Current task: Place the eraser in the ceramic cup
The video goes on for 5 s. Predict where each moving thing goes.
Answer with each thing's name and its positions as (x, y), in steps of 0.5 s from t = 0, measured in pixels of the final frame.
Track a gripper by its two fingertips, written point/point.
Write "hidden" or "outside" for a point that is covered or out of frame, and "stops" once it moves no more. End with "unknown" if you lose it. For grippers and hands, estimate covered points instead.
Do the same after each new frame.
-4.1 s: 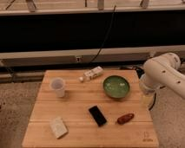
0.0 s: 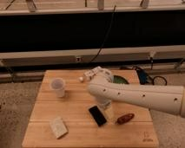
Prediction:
robot's right gripper: (110, 118)/(95, 102) (105, 118)/(90, 104) (100, 116)/(88, 106) (95, 114)/(90, 111) (90, 108)/(89, 107) (90, 107)/(85, 103) (91, 107)/(81, 100) (104, 109)/(83, 107) (106, 114)/(86, 115) (108, 116)/(88, 116) (109, 117)/(90, 117)

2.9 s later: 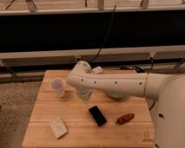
black eraser: (98, 116) (98, 116) (98, 116) (98, 116) (98, 116) (99, 117) (101, 117) (100, 114) (99, 110) (97, 106) (94, 103)
robot's right gripper: (90, 107)/(81, 101) (103, 108)/(82, 105) (106, 113)/(86, 113) (108, 116)/(88, 116) (109, 117)/(90, 116) (104, 119)/(95, 119) (101, 118)/(99, 117) (100, 115)/(99, 115) (99, 111)/(98, 111) (97, 107)/(95, 107) (94, 104)/(93, 104)

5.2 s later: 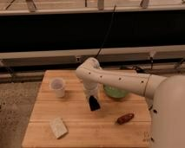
black eraser: (93, 101) (90, 98) (86, 94) (82, 91) (78, 88) (73, 84) (67, 82) (63, 82) (60, 83) (59, 83) (58, 84)
robot's right gripper: (93, 102)/(92, 102) (91, 99)/(89, 99) (86, 96)/(85, 96) (84, 93)/(83, 93) (79, 89)/(78, 89) (75, 85)/(74, 85) (70, 83)/(69, 83) (65, 83)/(64, 84) (62, 84)/(61, 84) (62, 84)/(60, 85) (63, 83)/(56, 86)

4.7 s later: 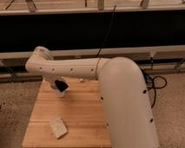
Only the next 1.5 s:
robot's right gripper: (61, 84)/(59, 85) (64, 83)/(54, 87) (60, 85)/(56, 86) (63, 83)/(52, 88)

